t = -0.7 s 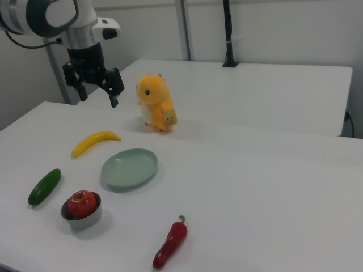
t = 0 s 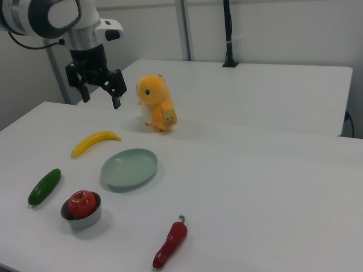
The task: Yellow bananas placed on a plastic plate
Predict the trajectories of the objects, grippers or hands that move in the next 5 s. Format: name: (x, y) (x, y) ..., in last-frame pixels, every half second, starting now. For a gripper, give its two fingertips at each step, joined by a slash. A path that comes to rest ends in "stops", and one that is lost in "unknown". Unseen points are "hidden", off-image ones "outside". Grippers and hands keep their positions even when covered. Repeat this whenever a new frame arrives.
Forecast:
yellow banana: (94, 140) (94, 140) (94, 140) (94, 140) (94, 140) (94, 140) (94, 140) (95, 139) (96, 135) (94, 120) (92, 105)
gripper: (118, 107)/(90, 101) (118, 107)/(91, 102) (123, 115)/(96, 109) (100, 106)/(81, 98) (98, 118)/(83, 108) (102, 132)/(87, 123) (101, 143)/(85, 135) (102, 144)/(88, 139) (95, 141)/(90, 139) (95, 114)/(89, 112) (88, 104)/(82, 102)

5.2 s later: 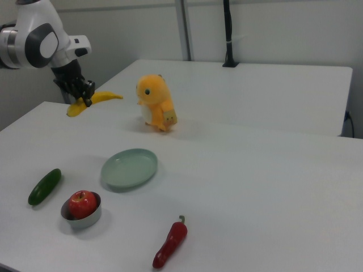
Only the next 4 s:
yellow banana: (91, 100) (110, 130) (121, 146) (129, 156) (134, 163) stops
gripper: (90, 105)/(83, 103) (111, 134)/(102, 133) (127, 157)/(119, 155) (132, 163)/(122, 162) (136, 153)/(115, 148) (121, 125)/(98, 117) (107, 123)/(87, 114) (115, 115)/(92, 108) (118, 115)/(93, 109)

